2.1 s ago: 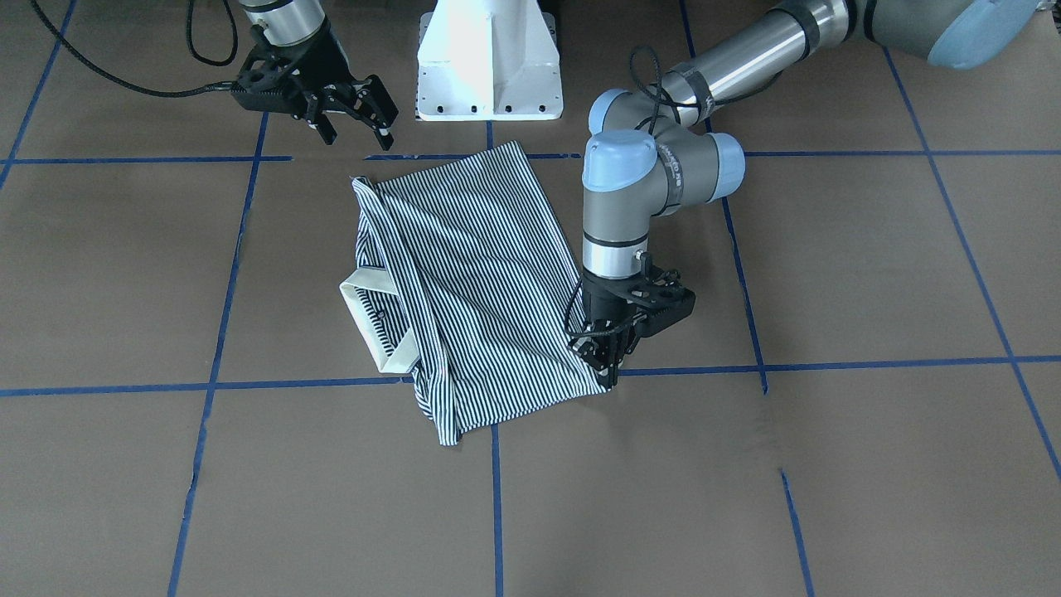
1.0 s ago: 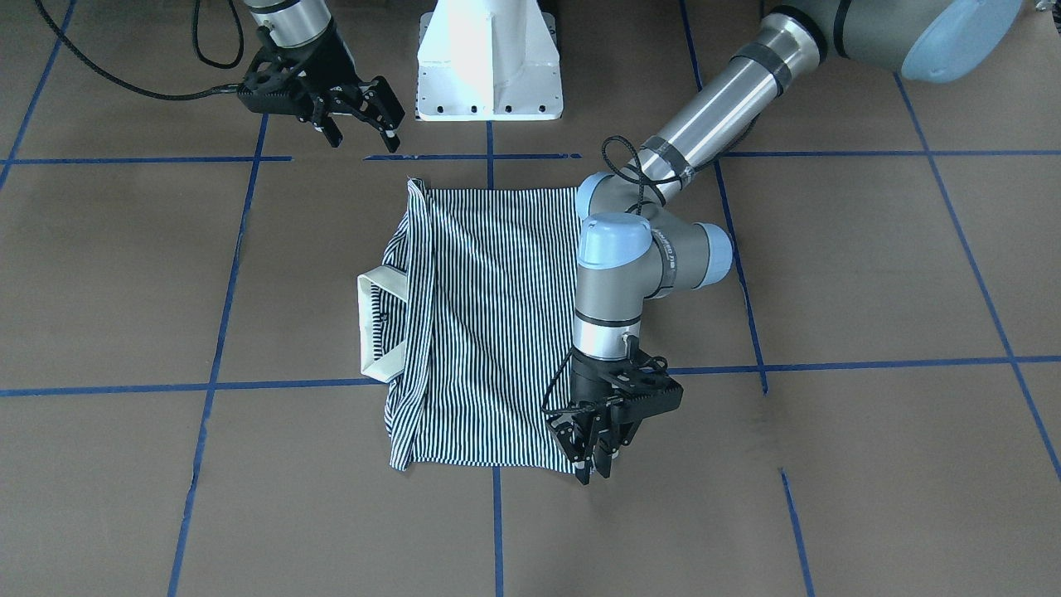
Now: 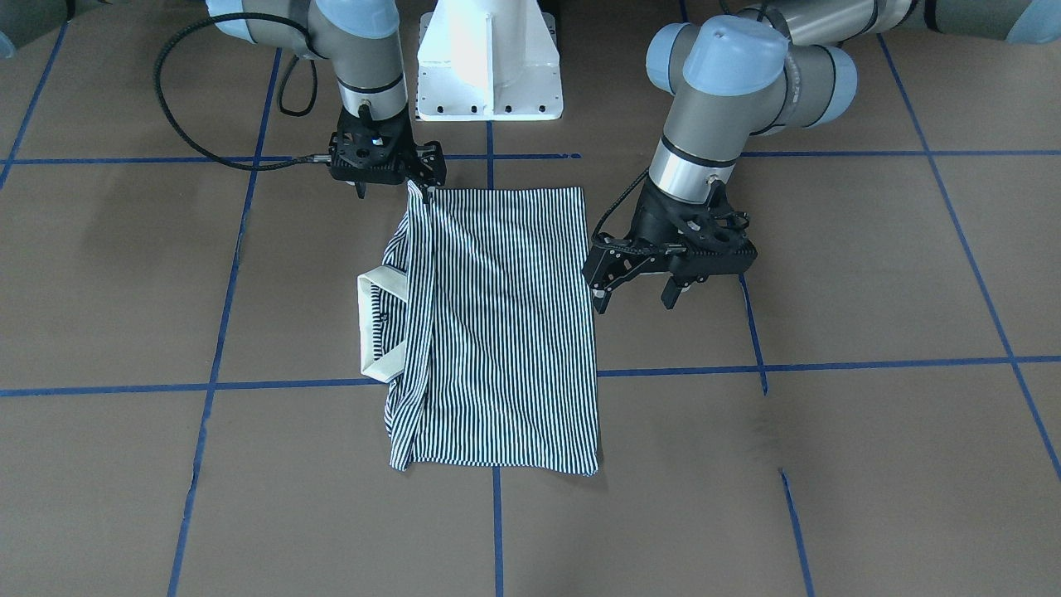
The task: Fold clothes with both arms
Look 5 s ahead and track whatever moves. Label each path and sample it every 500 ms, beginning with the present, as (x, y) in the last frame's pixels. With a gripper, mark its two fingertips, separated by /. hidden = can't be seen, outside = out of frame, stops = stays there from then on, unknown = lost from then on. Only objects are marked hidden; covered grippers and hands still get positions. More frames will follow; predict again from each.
robot's right gripper: (425, 199)/(366, 195) (436, 194)/(380, 187) (431, 196)/(377, 189) (425, 195)/(372, 187) (409, 198)/(355, 190) (374, 197)/(318, 189) (406, 220)/(347, 215) (441, 263)/(384, 261) (429, 262)/(372, 258) (418, 260)/(362, 255) (377, 262)/(319, 257)

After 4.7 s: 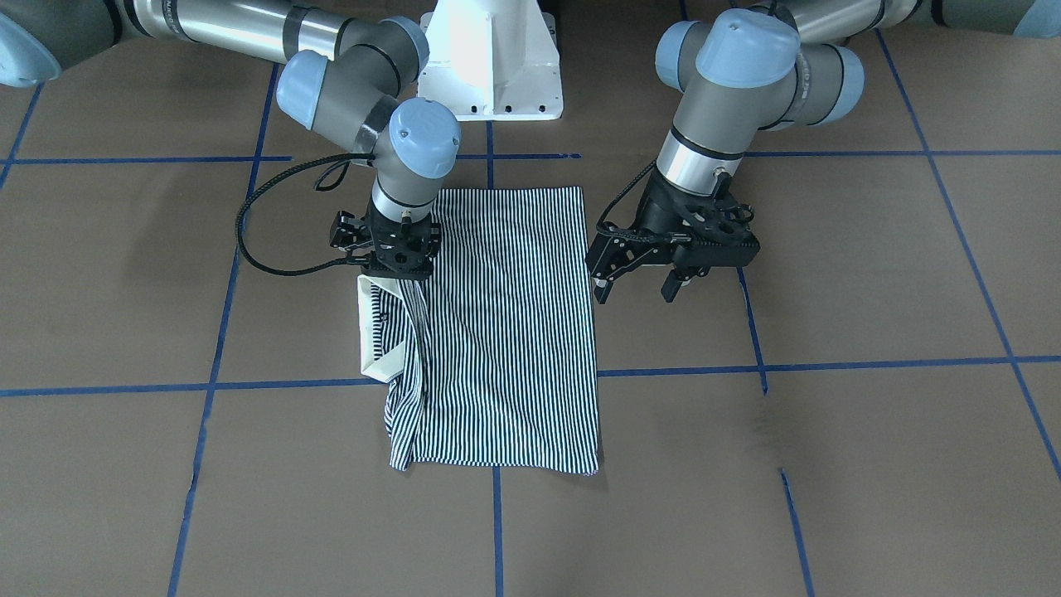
striped shirt with white collar: (491, 328) (491, 328) (491, 328) (491, 328) (491, 328) (486, 330) (477, 334) (468, 337) (455, 340) (444, 342) (444, 342)
robot's left gripper: (662, 300)/(600, 300) (662, 300)/(599, 300) (661, 300)/(599, 300) (661, 299)/(598, 298) (662, 302)/(600, 301) (666, 306)/(605, 304) (665, 306)/(605, 303) (662, 305)/(602, 302) (659, 300)/(598, 297) (648, 270)/(589, 267) (600, 201)/(553, 212)
robot's right gripper: (407, 261)/(351, 256) (349, 261)/(289, 256) (369, 274)/(305, 272) (441, 328)/(379, 330) (442, 342)/(382, 343) (429, 343)/(369, 343) (407, 346)/(347, 345) (343, 364)/(279, 366) (297, 377)/(229, 382) (319, 363)/(247, 372) (324, 293)/(253, 303)

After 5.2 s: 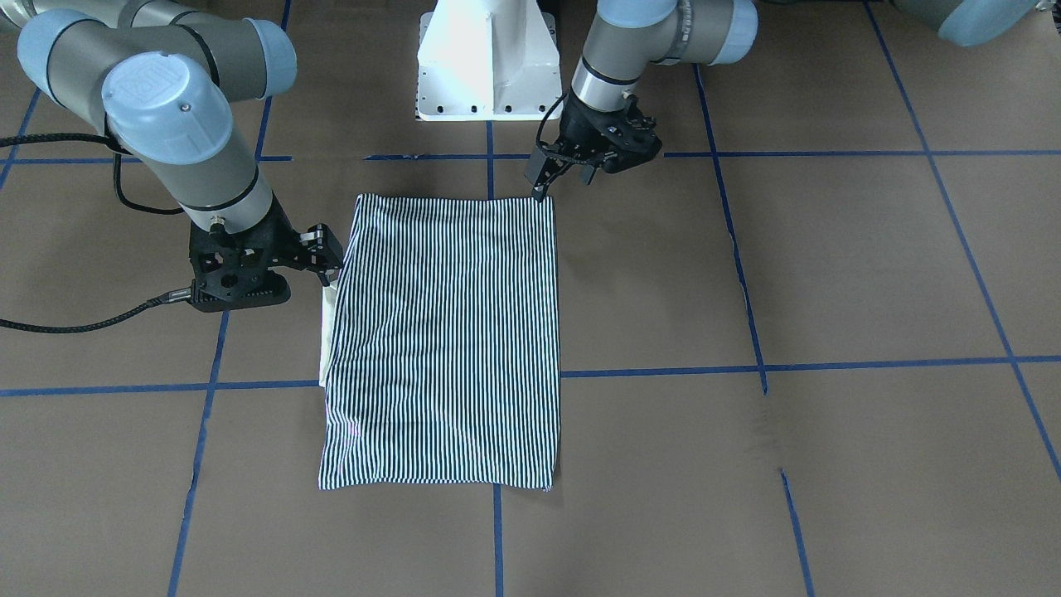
robot's left gripper: (580, 185)/(536, 199) (567, 190)/(527, 210) (567, 195)/(527, 216) (560, 199)/(521, 220) (557, 197)/(521, 217) (558, 196)/(522, 216) (554, 199)/(525, 215) (547, 204)/(528, 214) (536, 207)/(535, 208) (534, 197)/(533, 198) (533, 195)/(531, 195)
robot's right gripper: (325, 281)/(254, 290) (332, 271)/(261, 277) (333, 270)/(262, 276) (333, 271)/(262, 277) (332, 270)/(261, 276) (332, 269)/(260, 275) (331, 270)/(259, 275) (329, 270)/(257, 275) (328, 268)/(256, 274) (338, 251)/(270, 248) (393, 214)/(334, 199)

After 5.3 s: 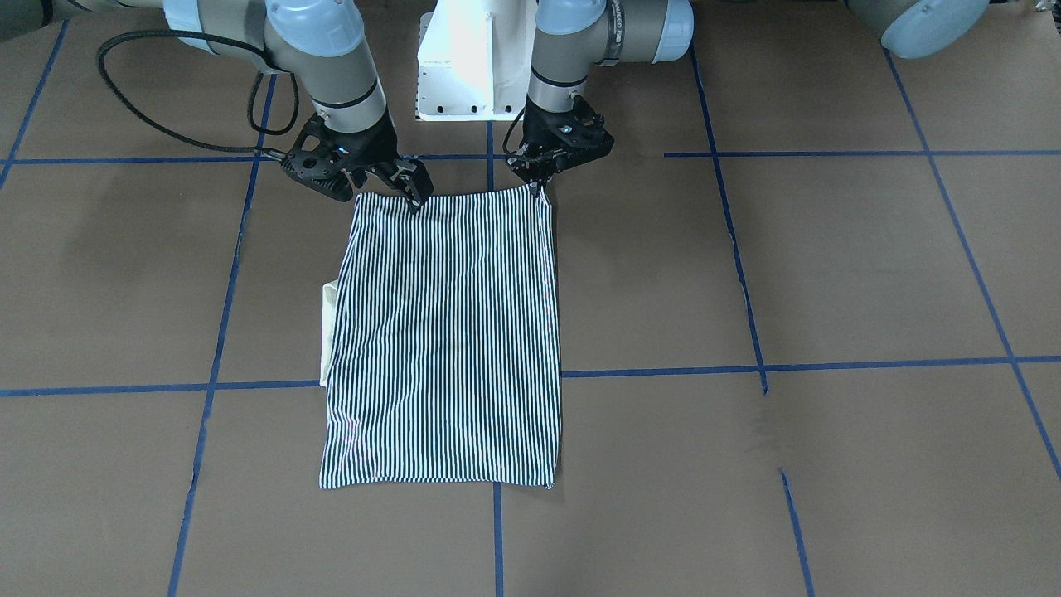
striped shirt with white collar: (444, 340) (444, 340) (444, 340) (444, 340) (444, 340) (444, 340) (444, 339) (444, 338) (444, 337) (448, 324) (452, 308)
robot's right gripper: (415, 208)/(363, 185) (418, 226)/(372, 200) (415, 242)/(371, 218) (407, 242)/(364, 217) (403, 241)/(360, 216) (402, 240)/(361, 216) (398, 238)/(370, 222) (401, 237)/(374, 221) (400, 235)/(378, 223) (391, 231)/(388, 229) (396, 223)/(394, 221)

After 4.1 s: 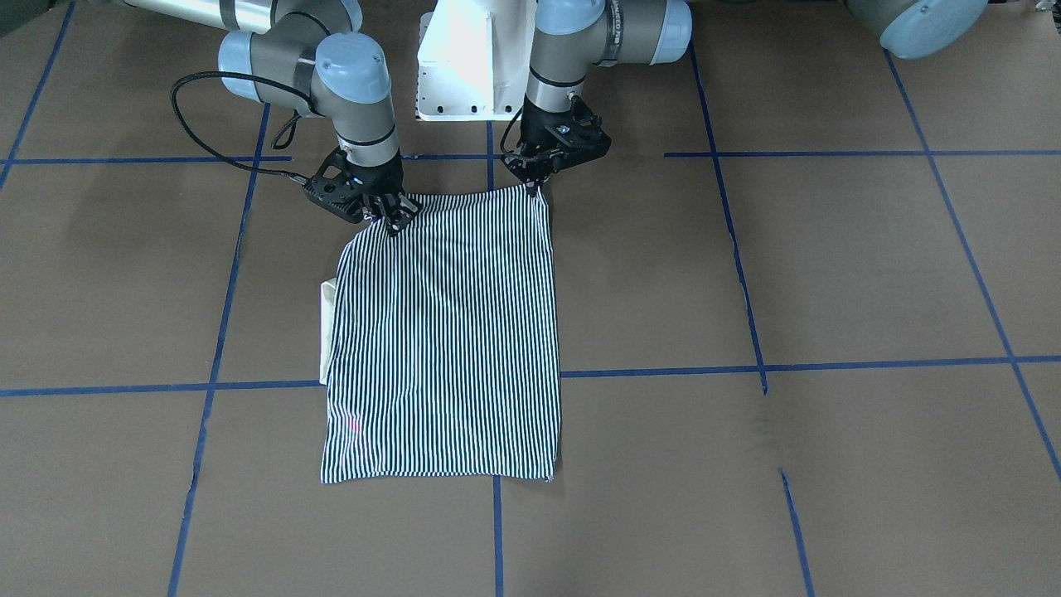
striped shirt with white collar: (444, 337) (449, 320) (453, 303) (457, 291) (461, 288) (464, 290) (463, 307) (463, 325) (464, 341) (466, 350) (466, 350)
robot's left gripper: (532, 195)/(530, 195) (531, 195)/(530, 195) (525, 181)/(524, 181) (521, 121)/(520, 121) (533, 127)/(532, 127) (547, 190)/(546, 191) (547, 252)/(546, 253) (554, 274)/(552, 275) (636, 405)/(596, 428) (664, 405)/(612, 430) (710, 331)/(655, 339)
robot's right gripper: (397, 233)/(382, 226) (391, 230)/(389, 229) (398, 217)/(396, 216) (412, 169)/(409, 169) (411, 177)/(408, 176) (402, 246)/(399, 245) (411, 307)/(409, 306) (411, 345)/(408, 343) (405, 439)/(371, 421) (376, 473)/(316, 445) (300, 457)/(233, 443)

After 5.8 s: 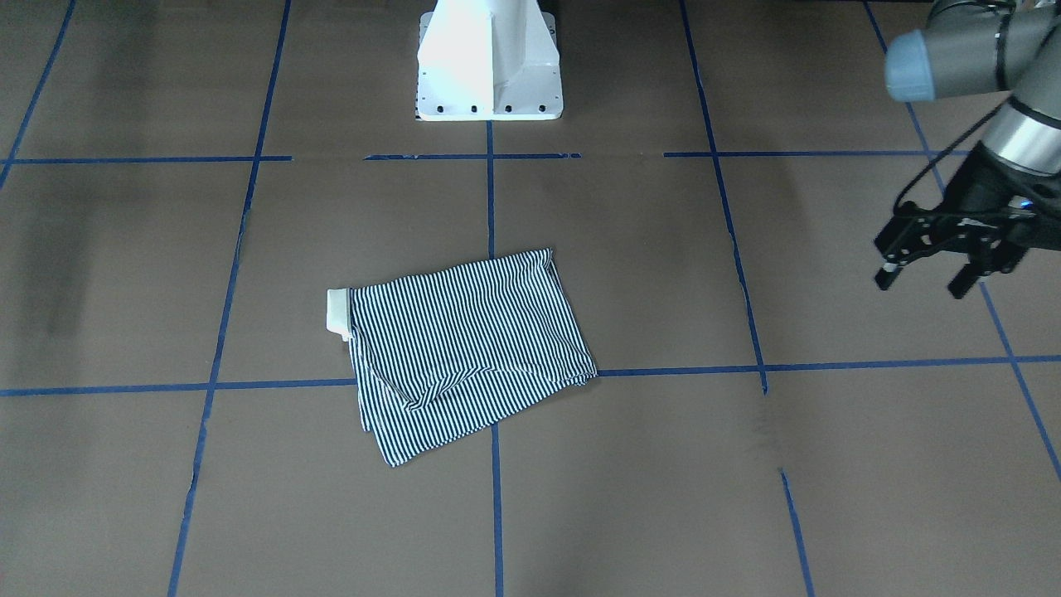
robot's left gripper: (951, 298)/(882, 289) outside outside outside outside outside outside stops

